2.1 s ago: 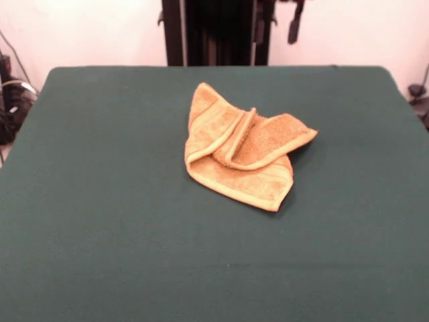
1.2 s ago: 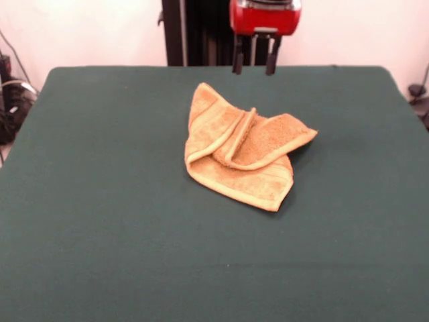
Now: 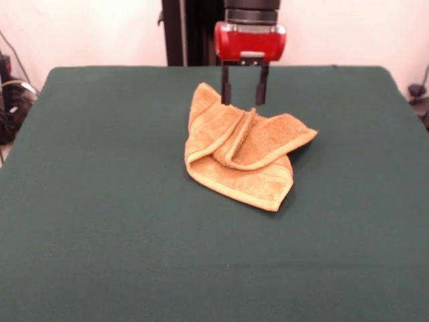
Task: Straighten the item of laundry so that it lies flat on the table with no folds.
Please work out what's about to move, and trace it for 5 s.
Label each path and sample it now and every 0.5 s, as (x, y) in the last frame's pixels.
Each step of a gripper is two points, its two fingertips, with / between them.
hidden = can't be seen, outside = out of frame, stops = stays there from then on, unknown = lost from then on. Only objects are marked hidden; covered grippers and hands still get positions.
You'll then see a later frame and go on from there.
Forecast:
gripper: (258, 103)/(233, 103) (274, 106)/(249, 109) (286, 107)/(262, 111) (299, 111)/(277, 115) (283, 106)/(261, 108) (270, 93)/(248, 93) (268, 98)/(246, 98) (266, 107)/(245, 107) (256, 111)/(234, 112) (263, 118)/(242, 120) (275, 123)/(253, 126)

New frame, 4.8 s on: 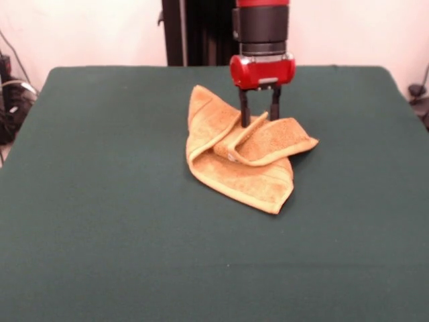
gripper: (274, 122)/(252, 125) (278, 122)/(257, 126) (292, 118)/(271, 121) (296, 110)/(275, 113) (284, 110)/(264, 112) (280, 116)/(261, 118) (281, 119)/(262, 122) (277, 121)/(263, 122) (271, 121)/(271, 121) (270, 120)/(270, 120) (279, 120)/(260, 121)

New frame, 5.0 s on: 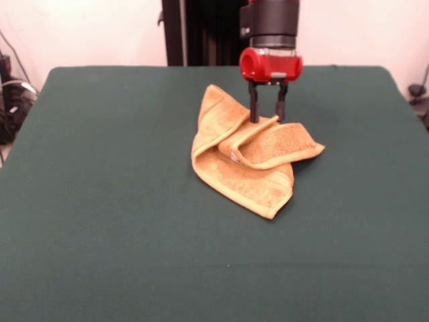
gripper: (279, 120)/(260, 121) (279, 120)/(260, 121) (278, 119)/(259, 119) (283, 118)/(263, 118) (284, 119)/(264, 119) (283, 123)/(264, 124) (285, 125)/(265, 125) (279, 128)/(278, 128) (279, 129)/(279, 129) (277, 126)/(277, 126) (257, 123)/(257, 123)

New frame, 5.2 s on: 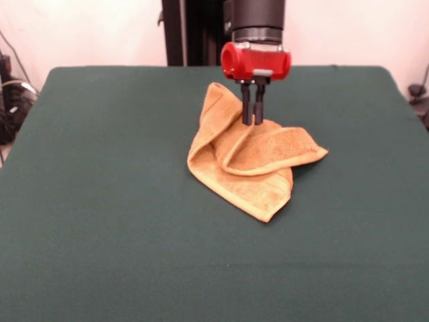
orange towel: (248, 154) (248, 154) (249, 154) (250, 152) (250, 146) (250, 136) (256, 123) (258, 112) (254, 103) (251, 102) (252, 106)
gripper: (255, 123)/(255, 123) (259, 122)/(259, 122) (259, 106)/(259, 106) (266, 92)/(266, 92) (256, 80)/(256, 80) (254, 62)/(254, 62) (265, 45)/(265, 45) (259, 31)/(259, 31) (246, 25)/(246, 25) (243, 23)/(243, 23) (243, 34)/(243, 34)

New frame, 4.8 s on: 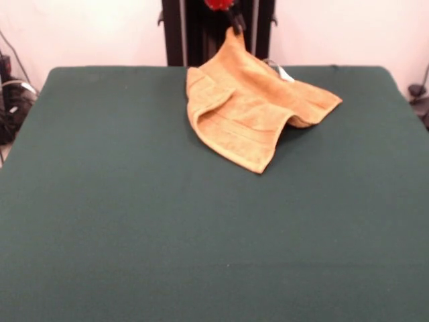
orange towel: (252, 105) (252, 107) (253, 107) (252, 105) (251, 104) (249, 103) (244, 103) (239, 105) stops
gripper: (243, 28)/(243, 28) (240, 47)/(240, 47) (219, 65)/(219, 65) (194, 77)/(194, 77) (192, 76)/(192, 76) (192, 74)/(192, 74) (197, 70)/(184, 73) (203, 63)/(192, 67) (212, 38)/(202, 43) (217, 9)/(207, 14) (209, 12)/(196, 17)

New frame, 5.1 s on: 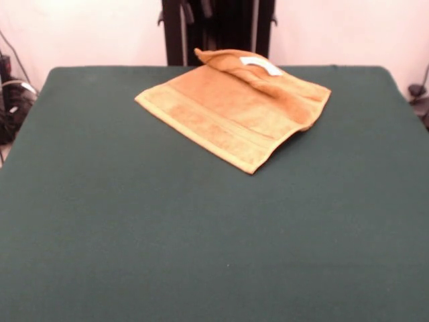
gripper: (208, 16)/(194, 20) (209, 32)/(195, 36) (218, 45)/(204, 50) (221, 61)/(205, 66) (231, 74)/(213, 79) (239, 83)/(221, 88) (232, 91)/(226, 93) (228, 95)/(228, 95) (226, 106)/(226, 106) (225, 118)/(225, 118) (225, 119)/(225, 119)

